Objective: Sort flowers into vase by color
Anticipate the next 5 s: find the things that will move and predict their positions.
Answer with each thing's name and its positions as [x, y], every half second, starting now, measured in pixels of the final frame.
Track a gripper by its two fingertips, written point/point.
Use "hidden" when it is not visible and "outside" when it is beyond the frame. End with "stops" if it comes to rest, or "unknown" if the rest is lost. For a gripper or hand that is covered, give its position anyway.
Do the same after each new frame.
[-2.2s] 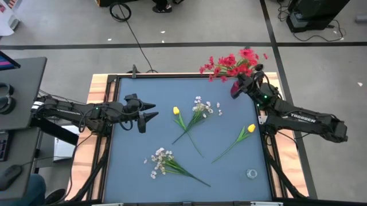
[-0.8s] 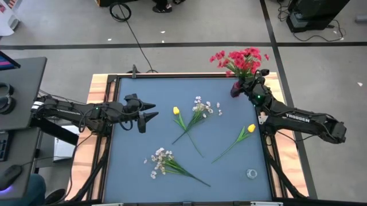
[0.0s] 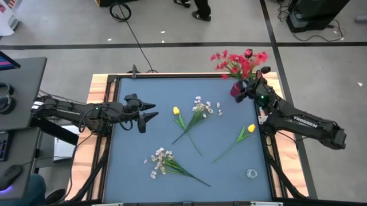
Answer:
white flower bunch: [198, 116] [198, 116] [198, 116] [198, 116] [198, 116] [198, 116] [198, 116] [198, 115] [197, 114] [194, 111] [192, 110]
robot's left gripper: [155, 106]/[158, 113] [155, 106]/[158, 113] [154, 102]/[158, 110] [155, 103]/[158, 109] [156, 104]/[159, 110] [155, 116]/[159, 121] [151, 119]/[154, 124] [146, 121]/[150, 126] stops
robot's right gripper: [238, 84]/[244, 81] [236, 92]/[241, 89] [227, 105]/[230, 104] [216, 114]/[219, 116] [212, 123]/[216, 125] [203, 129]/[208, 131] [196, 129]/[200, 132] [190, 123]/[194, 127] [193, 120]/[197, 124] [192, 117]/[196, 121] [191, 113]/[194, 116]

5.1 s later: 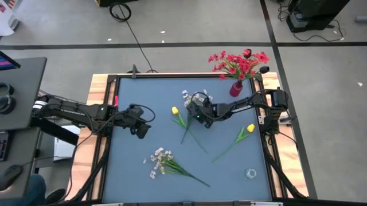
white flower bunch: [192, 110] [190, 109] [188, 109] [185, 109] [185, 96] [194, 90] [201, 99] [204, 106] [203, 109] [205, 109] [207, 108]
robot's left gripper: [146, 122]/[150, 127] [146, 122]/[150, 126] [146, 122]/[150, 126] [146, 122]/[150, 127] [155, 120]/[157, 125] [171, 113]/[171, 120] [186, 118]/[186, 127] [199, 112]/[200, 122] [202, 113]/[202, 114] stops
robot's right gripper: [191, 112]/[194, 116] [188, 112]/[192, 115] [189, 114]/[191, 115] [188, 113]/[188, 113] [188, 103]/[189, 103] [201, 101]/[202, 101] [213, 114]/[213, 114] [210, 114]/[211, 114] [208, 120]/[208, 118] [205, 124]/[204, 119] [204, 121]/[204, 120]

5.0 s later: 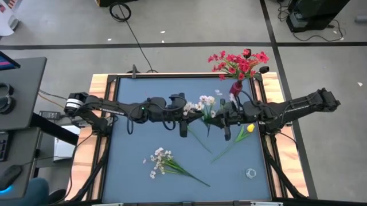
white flower bunch: [207, 108] [220, 111] [240, 127] [257, 149] [261, 160] [265, 161] [269, 160] [263, 163] [253, 168] [248, 173] [249, 174]
robot's left gripper: [203, 112]/[203, 114] [186, 110]/[188, 118] [168, 121]/[168, 130] stops
robot's right gripper: [204, 121]/[204, 120] [215, 120]/[215, 119] [231, 140]/[230, 140] [254, 161]/[254, 160] [261, 170]/[261, 170] [269, 169]/[268, 168] [268, 169]/[267, 168] [261, 170]/[261, 170] [255, 174]/[254, 173] [262, 177]/[254, 170] [269, 151]/[259, 145]

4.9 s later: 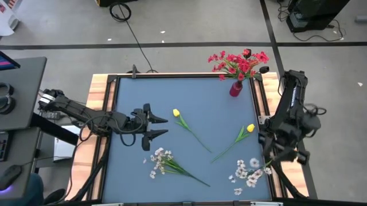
yellow tulip: [237, 140] [237, 140] [237, 140] [237, 140] [237, 140] [237, 140] [237, 140] hidden hidden hidden [193, 111]
robot's right gripper: [273, 162]/[262, 156] [247, 109]/[246, 107] [221, 109]/[222, 108] [203, 116]/[206, 117] [228, 140]/[232, 142] [234, 141]/[238, 143] [235, 141]/[238, 143] [230, 140]/[231, 141] [217, 132]/[217, 132] [207, 123]/[207, 123] [191, 119]/[192, 119]

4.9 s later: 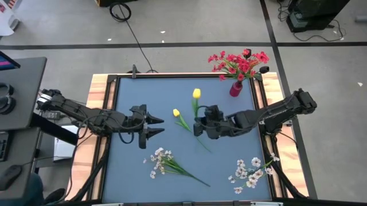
yellow tulip: [196, 110] [183, 113] [182, 116] [193, 116] [210, 135] [237, 152] [253, 160] [260, 163] [263, 166] [262, 168] [258, 169]
robot's right gripper: [196, 119]/[196, 119] [182, 119]/[183, 118] [180, 122]/[180, 122] [191, 121]/[191, 120] [209, 143]/[209, 143] [236, 157]/[236, 157] [252, 165]/[252, 165] [258, 168]/[258, 168] [260, 170]/[260, 170] [260, 173]/[259, 173] [257, 173]/[254, 172]

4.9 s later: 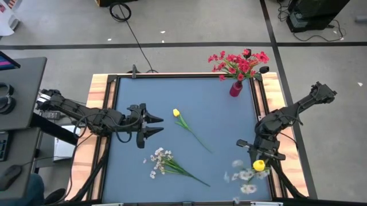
yellow tulip: [257, 168] [262, 170] [267, 173] [271, 174] [271, 174] [272, 177] [272, 180] [272, 183] [271, 186] [266, 185] [259, 182]
robot's right gripper: [257, 173]/[254, 171] [257, 173]/[255, 172] [263, 176]/[257, 175] [268, 177]/[261, 175] [263, 175]/[261, 174] [261, 175]/[261, 175] [266, 177]/[265, 177] [263, 179]/[263, 179] [265, 179]/[264, 179] [261, 178]/[261, 178] [256, 176]/[256, 176]

